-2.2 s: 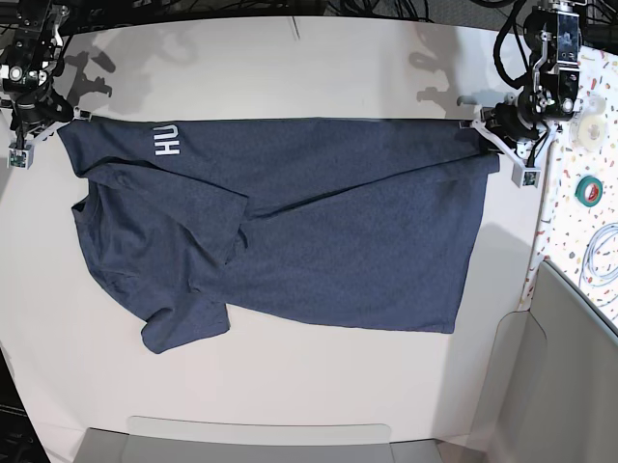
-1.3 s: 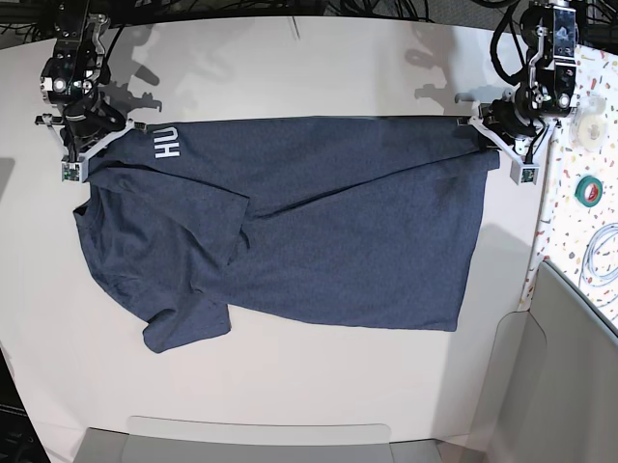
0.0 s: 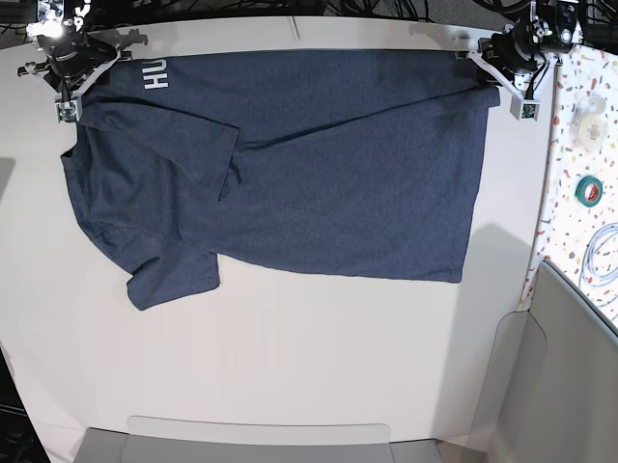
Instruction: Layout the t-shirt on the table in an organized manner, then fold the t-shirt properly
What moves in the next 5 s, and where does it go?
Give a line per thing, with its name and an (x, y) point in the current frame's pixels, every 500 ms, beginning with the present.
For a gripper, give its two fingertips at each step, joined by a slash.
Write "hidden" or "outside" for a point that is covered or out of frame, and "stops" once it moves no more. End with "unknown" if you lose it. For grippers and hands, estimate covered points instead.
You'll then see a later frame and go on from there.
navy blue t-shirt: (278, 163) (278, 156) (277, 150) (278, 146) stops
robot's left gripper: (483, 58)/(474, 58) (480, 42)/(472, 41) (481, 41)/(473, 41) (484, 42)/(476, 41) (497, 55)/(483, 54) (506, 72)/(492, 72) (507, 117)/(492, 118) (509, 136)/(493, 137) (510, 165)/(495, 167) stops
robot's right gripper: (89, 79)/(89, 79) (91, 64)/(91, 64) (92, 64)/(92, 64) (89, 65)/(89, 65) (87, 66)/(86, 66) (76, 85)/(76, 85) (78, 105)/(77, 105) (31, 173)/(30, 173) (68, 216)/(40, 212) (88, 204)/(68, 196) (98, 204)/(79, 196)

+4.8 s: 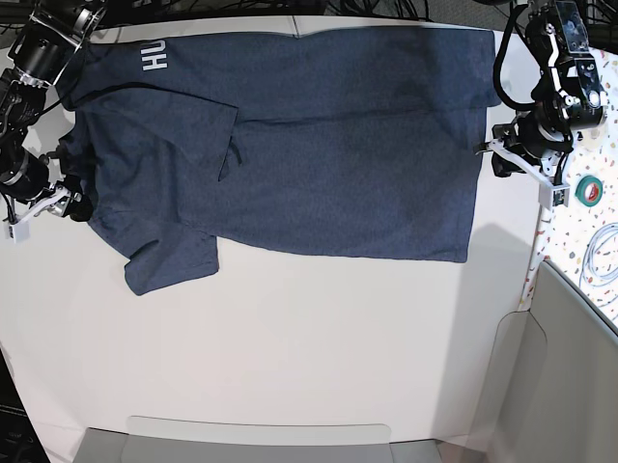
navy blue t-shirt: (279, 144) (279, 144) (279, 144) (279, 144) (279, 144) (279, 144) (277, 145) (271, 147) (269, 131) (257, 114) (256, 111)
robot's left gripper: (509, 163)/(494, 164) (509, 163)/(493, 164) (509, 164)/(494, 166) (506, 222)/(495, 238) (477, 238)/(465, 252) (455, 241)/(441, 252) (443, 242)/(442, 243) (460, 240)/(460, 240) (489, 200)/(489, 200) (482, 154)/(481, 154) (488, 143)/(476, 146)
robot's right gripper: (93, 210)/(73, 203) (109, 209)/(89, 202) (115, 203)/(114, 203) (110, 201)/(109, 201) (110, 202)/(109, 201) (111, 202)/(110, 201) (110, 203)/(109, 202) (97, 226)/(96, 226) (99, 195)/(98, 195) (86, 164)/(84, 164) (97, 153)/(73, 162)

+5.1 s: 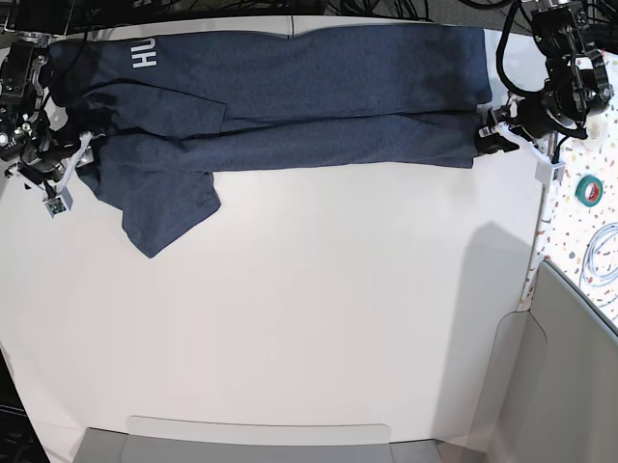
navy blue t-shirt: (256, 110) (253, 110) (253, 110) (251, 110) (251, 110) (251, 110) (251, 110) (253, 108) (257, 105) (261, 102) (265, 99)
robot's left gripper: (488, 140)/(476, 142) (486, 136)/(474, 139) (486, 136)/(474, 139) (483, 132)/(472, 134) (484, 126)/(473, 130) (484, 128)/(473, 132) (484, 128)/(473, 132) (484, 128)/(473, 132) (484, 128)/(473, 132) (479, 133)/(469, 138) (479, 135)/(469, 140)
robot's right gripper: (92, 154)/(65, 164) (67, 161)/(40, 167) (93, 122)/(92, 122) (67, 127)/(67, 127) (13, 149)/(13, 149) (100, 234)/(85, 234) (159, 224)/(144, 226) (144, 238)/(143, 238) (156, 141)/(156, 142) (213, 96)/(213, 97) (217, 69)/(216, 70)

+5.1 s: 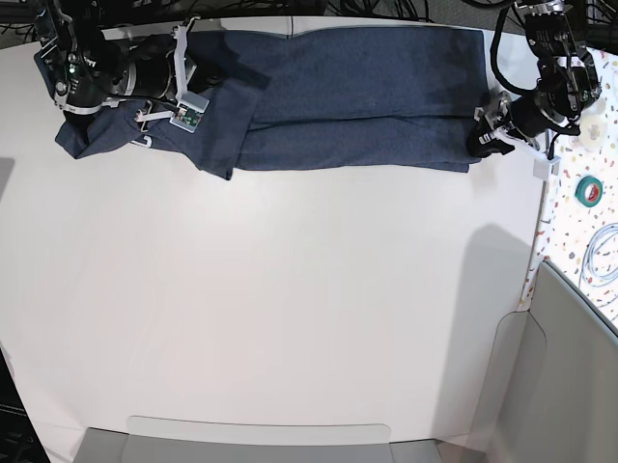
robot's left gripper: (478, 136)/(468, 140) (478, 135)/(468, 140) (478, 135)/(468, 140) (472, 135)/(461, 139) (470, 134)/(460, 139) (470, 134)/(460, 138) (470, 134)/(460, 139) (476, 138)/(466, 143) (520, 112)/(508, 123) (475, 102)/(467, 113) (447, 103)/(438, 114)
robot's right gripper: (217, 68)/(217, 69) (207, 56)/(196, 75) (199, 147)/(189, 158) (144, 114)/(144, 114) (43, 77)/(43, 77) (100, 137)/(100, 137) (74, 104)/(74, 104) (36, 81)/(36, 81) (42, 84)/(42, 84) (54, 93)/(54, 93) (54, 93)/(54, 93)

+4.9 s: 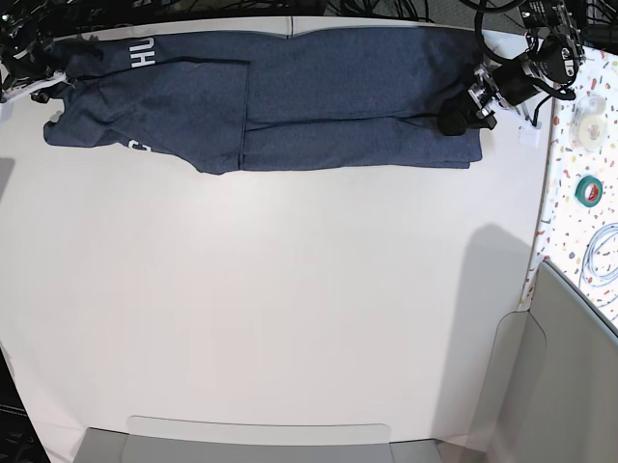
navy blue t-shirt: (269, 97) (269, 97) (269, 97) (267, 97) (264, 97) (242, 98) (225, 99) (211, 99) (200, 99) stops
robot's left gripper: (447, 103)/(438, 114) (471, 103)/(462, 114) (473, 91)/(464, 102) (447, 93)/(438, 103) (443, 103)/(442, 103) (389, 104)/(388, 104) (297, 111)/(296, 110) (256, 114)/(255, 113) (241, 127)/(240, 127) (235, 133)/(233, 132) (222, 136)/(206, 123)
robot's right gripper: (54, 93)/(54, 93) (54, 93)/(54, 93) (54, 93)/(54, 93) (58, 90)/(58, 90) (57, 91)/(57, 91) (56, 91)/(56, 91) (25, 88)/(25, 88) (23, 84)/(23, 84) (24, 81)/(24, 81) (24, 81)/(24, 81) (31, 75)/(31, 75)

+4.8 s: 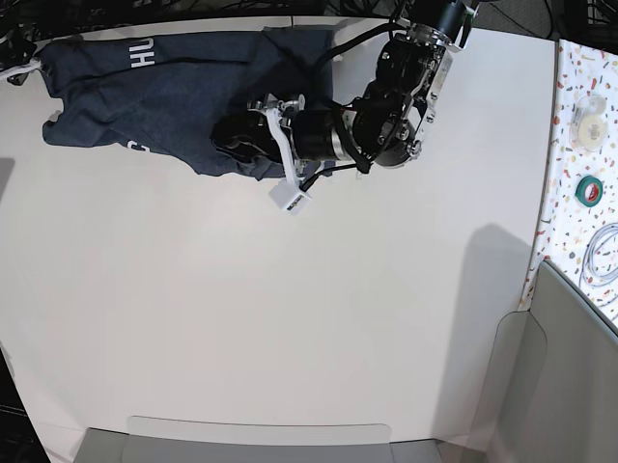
robot's left gripper: (233, 140)/(217, 129) (197, 120)/(183, 103) (302, 188)/(301, 188) (289, 137)/(288, 137) (237, 135)/(236, 135) (220, 138)/(219, 137) (308, 135)/(307, 135) (288, 125)/(287, 125) (294, 120)/(293, 119) (268, 92)/(267, 91) (229, 76)/(228, 76)
robot's right gripper: (29, 76)/(29, 76) (31, 76)/(31, 76) (35, 77)/(35, 77) (35, 78)/(35, 78) (35, 74)/(35, 74) (35, 74)/(35, 74) (45, 67)/(45, 67) stops

